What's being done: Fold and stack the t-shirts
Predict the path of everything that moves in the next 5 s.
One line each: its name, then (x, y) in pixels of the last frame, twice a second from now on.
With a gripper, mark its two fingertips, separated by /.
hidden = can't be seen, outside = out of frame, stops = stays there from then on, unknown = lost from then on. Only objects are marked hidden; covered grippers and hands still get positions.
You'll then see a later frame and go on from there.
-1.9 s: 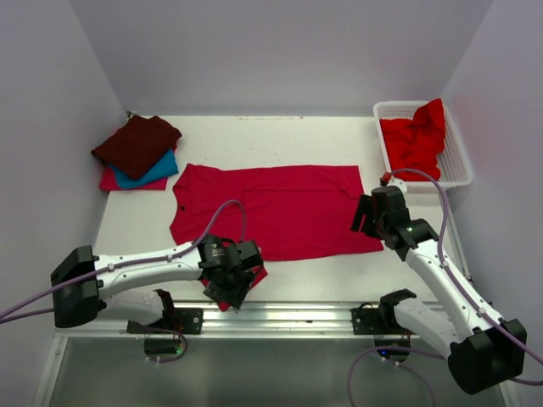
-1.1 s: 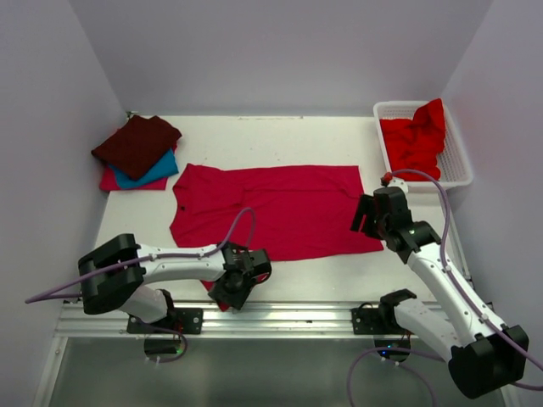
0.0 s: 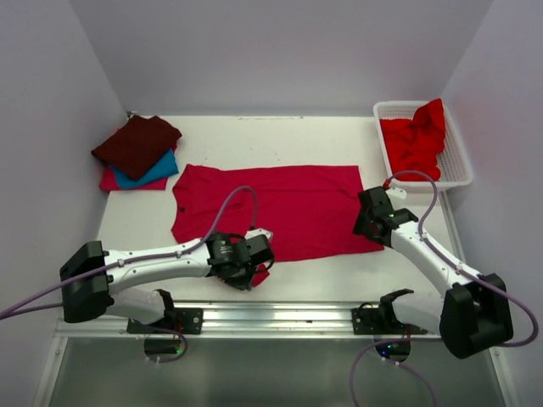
robot's left gripper: (243, 285)/(243, 285) (241, 282)/(241, 282) (237, 284)/(237, 284) (236, 285)/(236, 285) (236, 286)/(236, 286) (236, 286)/(236, 286) (236, 285)/(236, 285) (236, 285)/(236, 285) (235, 276)/(235, 276) (219, 237)/(219, 237) (204, 217)/(204, 217)
robot's right gripper: (364, 231)/(387, 240) (375, 237)/(391, 246) (378, 237)/(391, 247) (376, 239)/(382, 244) (374, 240)/(384, 249) (379, 249)/(382, 252) (379, 243)/(384, 248) (380, 243)/(380, 243) (375, 231)/(375, 231) (375, 223)/(375, 223) (369, 216)/(369, 216)

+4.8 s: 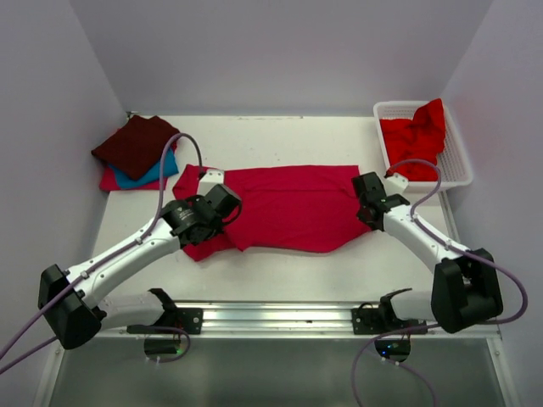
robot's left gripper: (208, 223)/(208, 223) (203, 209)/(203, 209) (196, 202)/(196, 202) (190, 198)/(190, 198) (189, 196)/(189, 196) (188, 196)/(188, 196) (181, 191)/(200, 190) (190, 182)/(199, 180) (221, 220)/(228, 218) (228, 215)/(234, 211) (225, 212)/(230, 209)
robot's right gripper: (371, 218)/(371, 218) (369, 212)/(369, 212) (373, 204)/(373, 204) (371, 194)/(371, 194) (365, 189)/(365, 189) (362, 184)/(362, 184) (347, 177)/(367, 186) (328, 157)/(346, 162) (293, 207)/(312, 206) (303, 215)/(323, 214) (305, 216)/(325, 214)

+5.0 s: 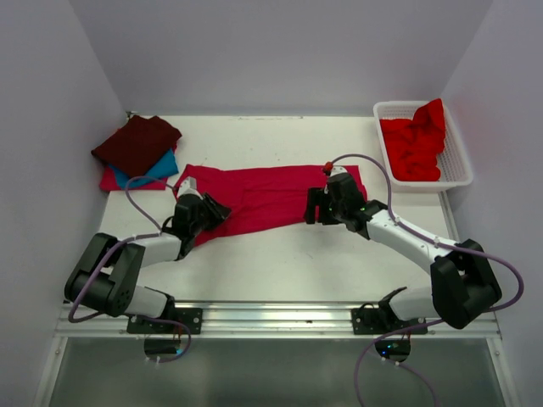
robot's left gripper: (224, 213)/(229, 209) (223, 215)/(229, 211) (225, 212)/(231, 207) (230, 207)/(230, 207) (234, 196)/(234, 196) (234, 186)/(238, 185) (225, 179)/(231, 177) (225, 198)/(225, 198) (215, 196)/(215, 196) (210, 186)/(210, 186) (209, 196)/(209, 196)
robot's right gripper: (305, 216)/(325, 215) (305, 216)/(325, 215) (307, 217)/(327, 216) (309, 217)/(325, 216) (309, 218)/(325, 217) (309, 218)/(326, 217) (309, 222)/(327, 221) (309, 224)/(324, 223) (309, 225)/(324, 223) (309, 225)/(325, 223) (321, 200)/(321, 200)

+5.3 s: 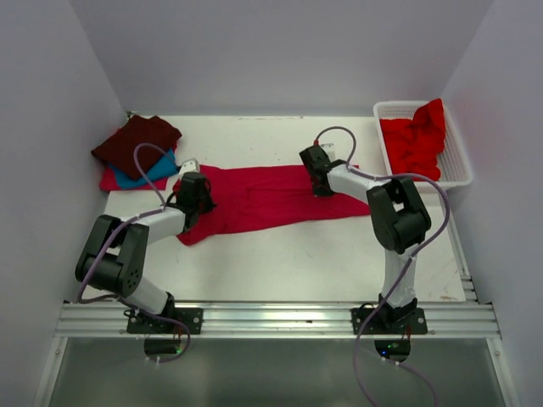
crimson t-shirt: (266, 199) (271, 199) (277, 203) (284, 215) stops
robot's left gripper: (209, 201)/(209, 201) (211, 198)/(211, 198) (218, 179)/(218, 179) (244, 165)/(244, 165) (266, 157)/(266, 157) (275, 147)/(275, 147) (258, 110)/(258, 110) (235, 240)/(253, 242) (235, 282)/(250, 280) (255, 308)/(271, 309) (251, 307)/(264, 306)
robot's right gripper: (328, 193)/(328, 193) (331, 195)/(331, 195) (325, 226)/(325, 226) (307, 254)/(307, 254) (288, 266)/(288, 266) (283, 268)/(283, 268) (273, 250)/(276, 248) (298, 248)/(327, 243) (312, 271)/(338, 273) (315, 278)/(336, 282) (318, 282)/(334, 286)

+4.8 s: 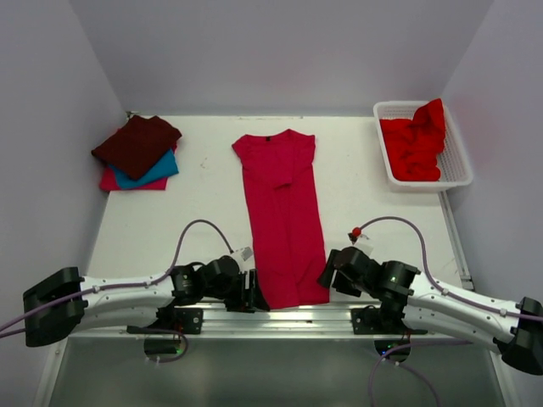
crimson t-shirt: (283, 219) (283, 219) (283, 219) (283, 219) (283, 219) (283, 219) (283, 219) (282, 215) (281, 210) (281, 204) (279, 196)
robot's left gripper: (255, 309)/(268, 308) (259, 307)/(270, 305) (264, 307)/(273, 306) (257, 307)/(267, 304) (263, 306)/(263, 306) (263, 306)/(263, 306) (264, 306)/(264, 306) (257, 299)/(257, 299) (264, 287)/(264, 287) (258, 271)/(258, 271) (261, 245)/(261, 245)
robot's right gripper: (318, 281)/(335, 285) (318, 283)/(332, 287) (319, 284)/(332, 288) (319, 285)/(332, 289) (320, 286)/(331, 289) (324, 296)/(333, 299) (317, 299)/(317, 299) (322, 294)/(322, 294) (319, 280)/(319, 280) (316, 262)/(316, 262) (317, 240)/(317, 240)

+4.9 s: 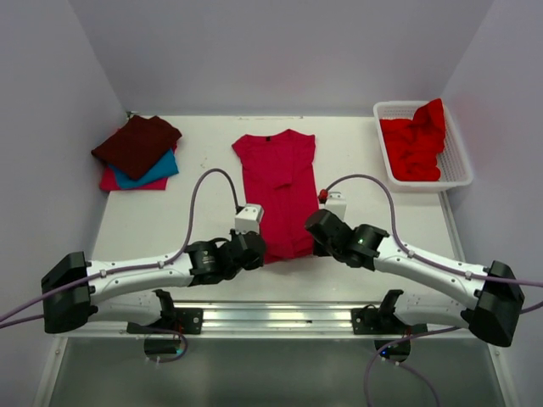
crimson t-shirt: (279, 196) (280, 193) (280, 188) (279, 186) (279, 185) (279, 185) (279, 185) (279, 188) (282, 202) (281, 212) (279, 213)
robot's left gripper: (261, 248)/(261, 248) (260, 232)/(260, 232) (247, 187)/(267, 187) (235, 150)/(259, 149) (245, 225)/(256, 226) (242, 239)/(261, 241) (255, 233)/(269, 234) (264, 237)/(264, 237) (253, 243)/(253, 243) (245, 257)/(245, 257) (248, 234)/(248, 234)
robot's right gripper: (317, 242)/(317, 242) (318, 230)/(318, 230) (287, 165)/(314, 163) (302, 164)/(329, 161) (319, 213)/(328, 213) (315, 229)/(330, 229) (311, 225)/(323, 226) (316, 227)/(316, 227) (316, 237)/(316, 237) (313, 258)/(313, 258) (310, 233)/(310, 233)

